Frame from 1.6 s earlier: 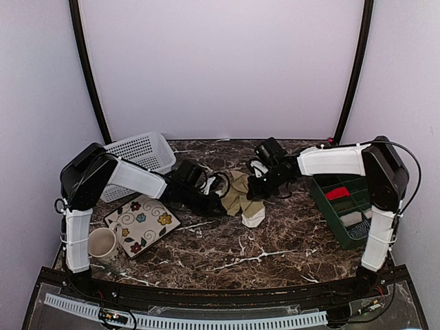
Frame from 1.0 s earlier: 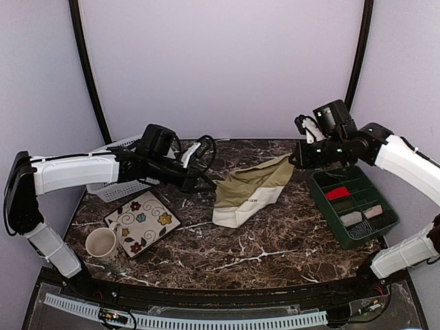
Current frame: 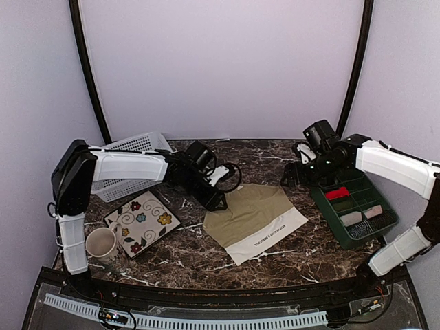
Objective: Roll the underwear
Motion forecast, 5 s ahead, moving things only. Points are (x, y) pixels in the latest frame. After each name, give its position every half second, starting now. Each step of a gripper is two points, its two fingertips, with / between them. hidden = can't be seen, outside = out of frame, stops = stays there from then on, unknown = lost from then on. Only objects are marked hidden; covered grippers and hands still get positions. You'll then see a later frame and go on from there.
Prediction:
olive underwear with white waistband: (252, 220) (243, 223) (233, 226) (233, 226) (233, 226) (243, 230) (244, 238) (236, 251) (228, 263) stops
robot's left gripper: (216, 200)/(225, 208) (219, 202)/(224, 207) (196, 226)/(201, 233) (210, 239)/(211, 249) (231, 253)/(232, 260) (273, 227)/(276, 235) (224, 209)/(228, 215) (203, 262)/(205, 268) (201, 211)/(207, 216) (193, 214)/(200, 218) (189, 217)/(195, 221)
robot's right gripper: (282, 183)/(301, 183) (282, 187)/(301, 188) (281, 187)/(299, 189) (280, 192)/(297, 194) (285, 190)/(301, 192) (295, 186)/(312, 188) (287, 195)/(302, 198) (283, 202)/(299, 204) (276, 232)/(285, 232) (267, 243)/(270, 243) (272, 217)/(280, 216)

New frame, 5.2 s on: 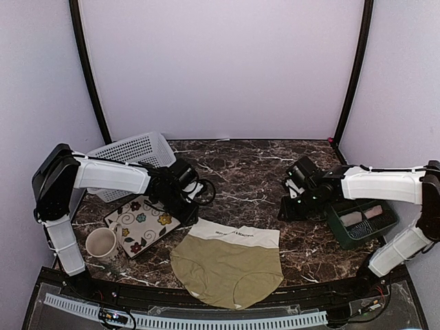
olive underwear with white waistband: (228, 263) (228, 263) (228, 263) (228, 263) (236, 255) (248, 207) (242, 164) (232, 189) (229, 206) stops
robot's left gripper: (190, 218)/(196, 221) (191, 215)/(197, 219) (189, 214)/(195, 218) (195, 214)/(202, 218) (200, 219)/(201, 219) (208, 165)/(209, 165) (194, 124)/(194, 125) (187, 130)/(187, 131) (205, 148)/(226, 158) (185, 153)/(207, 163) (180, 189)/(201, 201)
robot's right gripper: (279, 218)/(287, 217) (279, 231)/(287, 231) (275, 231)/(276, 230) (277, 229)/(277, 229) (284, 227)/(284, 227) (290, 167)/(290, 167) (301, 133)/(301, 133) (286, 161)/(286, 161) (294, 180)/(315, 184) (258, 195)/(271, 193) (256, 208)/(266, 206)

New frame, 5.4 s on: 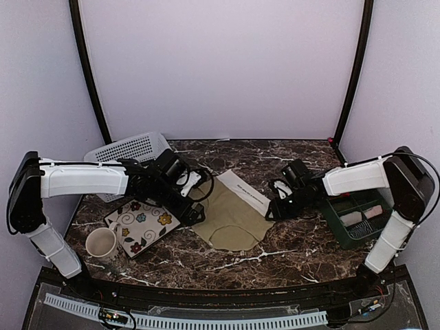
olive underwear with white waistband: (230, 212) (245, 219) (245, 219) (247, 221) (230, 241) stops
robot's left gripper: (183, 203)/(203, 218) (192, 216)/(210, 233) (237, 238)/(243, 248) (242, 255)/(243, 258) (210, 275)/(211, 278) (201, 221)/(207, 228) (206, 185)/(215, 189) (210, 186)/(219, 189) (216, 191)/(224, 194) (217, 197)/(225, 198) (221, 198)/(222, 198)
robot's right gripper: (267, 220)/(277, 218) (276, 223)/(286, 223) (276, 219)/(284, 218) (281, 213)/(288, 212) (276, 223)/(283, 222) (255, 209)/(263, 207) (257, 190)/(265, 187) (258, 201)/(264, 198) (259, 200)/(263, 198) (258, 202)/(260, 201) (261, 201)/(261, 201)

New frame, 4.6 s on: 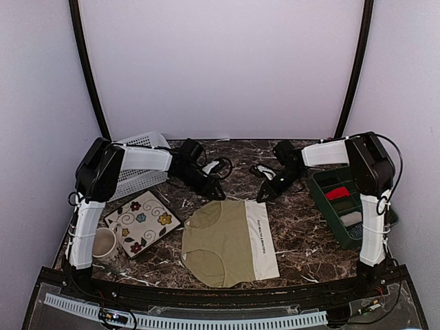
olive underwear with white waistband: (230, 242) (230, 236) (231, 228) (231, 235) (232, 242) (233, 245) stops
robot's left gripper: (218, 197)/(224, 199) (223, 193)/(223, 193) (225, 182)/(226, 182) (222, 204)/(223, 204) (217, 228)/(217, 228) (219, 250)/(220, 251) (219, 255)/(220, 255) (220, 260)/(220, 260) (215, 263)/(218, 271) (215, 250)/(218, 258) (202, 257)/(205, 266)
robot's right gripper: (258, 202)/(259, 202) (263, 200)/(263, 200) (268, 185)/(268, 185) (268, 212)/(268, 212) (266, 228)/(266, 228) (269, 240)/(269, 240) (270, 251)/(270, 251) (269, 254)/(269, 254) (268, 261)/(273, 257) (258, 251)/(263, 248) (266, 264)/(271, 260)

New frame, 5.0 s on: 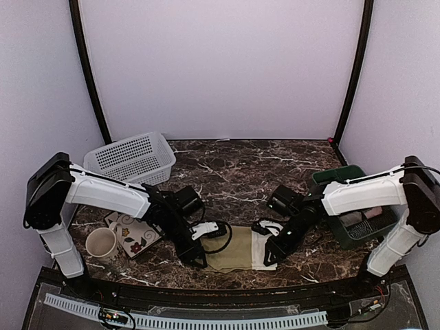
olive underwear with white waistband: (233, 247) (233, 247) (233, 247) (233, 247) (234, 246) (238, 235) (242, 226) stops
robot's left gripper: (202, 257)/(205, 266) (194, 203)/(201, 210) (192, 211)/(199, 217) (189, 216)/(195, 223) (191, 222)/(192, 223) (197, 203)/(200, 205) (202, 200)/(207, 209) (226, 226)/(229, 235) (231, 233)/(233, 242) stops
robot's right gripper: (266, 264)/(271, 260) (272, 215)/(278, 212) (268, 226)/(273, 222) (264, 231)/(268, 228) (267, 229)/(267, 229) (275, 209)/(276, 208) (274, 202)/(283, 200) (288, 236)/(295, 238) (283, 237)/(288, 240) (283, 238)/(283, 238) (284, 238)/(284, 238)

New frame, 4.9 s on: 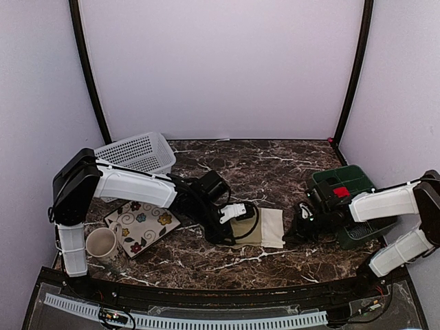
robot's left gripper: (232, 234)/(234, 244) (232, 237)/(233, 245) (232, 232)/(235, 244) (230, 234)/(232, 242) (231, 240)/(231, 241) (229, 241)/(229, 242) (224, 240)/(226, 250) (209, 200)/(216, 209) (201, 212)/(207, 218) (191, 213)/(198, 221) (217, 220)/(220, 234)
robot's right gripper: (284, 238)/(284, 238) (284, 236)/(284, 236) (284, 236)/(284, 236) (284, 235)/(284, 235) (283, 234)/(283, 234) (283, 235)/(283, 235) (281, 234)/(291, 238) (262, 211)/(274, 214) (261, 220)/(270, 221) (262, 225)/(271, 226) (263, 213)/(271, 213)

